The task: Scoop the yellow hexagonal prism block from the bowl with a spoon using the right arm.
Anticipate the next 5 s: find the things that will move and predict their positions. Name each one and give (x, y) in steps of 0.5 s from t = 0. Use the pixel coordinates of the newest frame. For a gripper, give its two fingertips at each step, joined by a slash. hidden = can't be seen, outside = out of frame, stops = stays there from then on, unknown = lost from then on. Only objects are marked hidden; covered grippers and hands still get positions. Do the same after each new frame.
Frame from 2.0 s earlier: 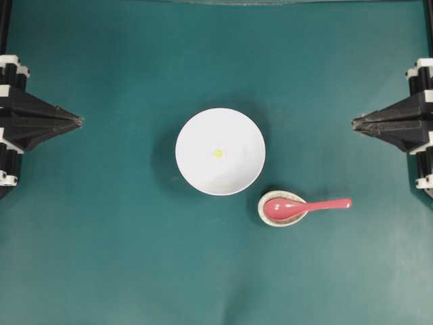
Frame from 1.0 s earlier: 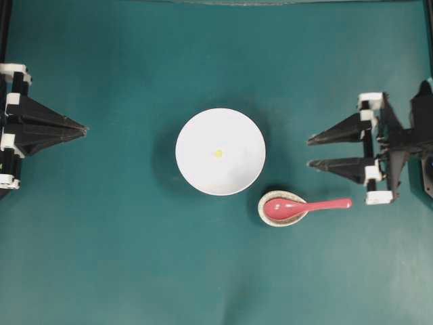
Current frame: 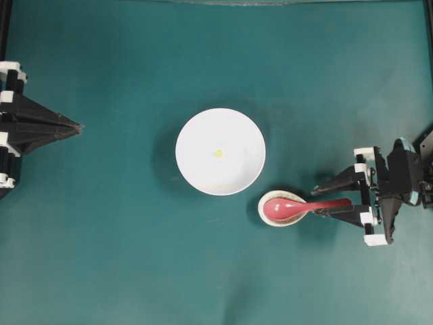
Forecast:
robot's right gripper: (319, 219)/(317, 183) (316, 221)/(314, 187) (316, 220)/(315, 186) (317, 217)/(315, 194) (317, 220)/(315, 197) (317, 219)/(315, 196) (317, 219)/(316, 191) (317, 219)/(316, 190) stops

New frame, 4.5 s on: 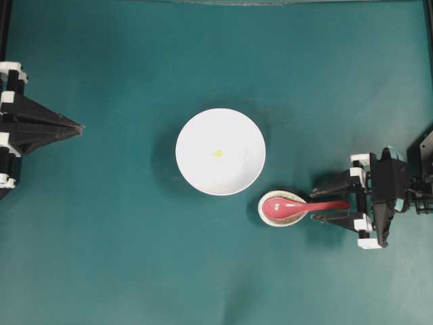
red spoon: (302, 207) (302, 207) (302, 207) (301, 207) (302, 205) (288, 190) (268, 173) (257, 166) (250, 161) (249, 158) (248, 155)
robot's right gripper: (317, 224)/(315, 187) (315, 225)/(314, 188) (315, 225)/(313, 188) (315, 218)/(314, 195) (319, 221)/(316, 196) (307, 200)/(306, 174) (284, 190)/(282, 162) (268, 176)/(269, 152) (267, 170)/(270, 149) (264, 157)/(270, 135) (259, 160)/(265, 139)

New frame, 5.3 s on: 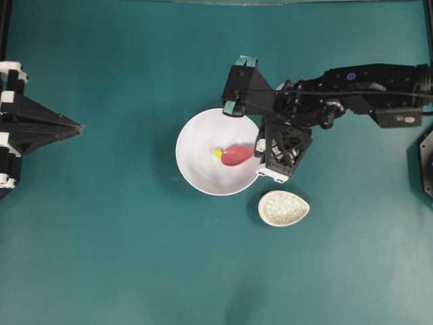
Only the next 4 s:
red spoon: (248, 153) (232, 150) (225, 145) (223, 141) (222, 137) (221, 131) (237, 114) (252, 105) (249, 111)
yellow hexagonal block: (218, 153) (205, 145) (198, 138) (196, 135) (196, 134) (196, 133) (209, 116) (225, 103) (224, 111)
robot's right gripper: (255, 160)/(260, 139) (237, 157)/(242, 136) (229, 151)/(235, 130) (228, 147)/(234, 126) (229, 144)/(235, 123) (228, 137)/(234, 115) (252, 124)/(257, 100) (273, 116)/(277, 90) (272, 123)/(276, 97)

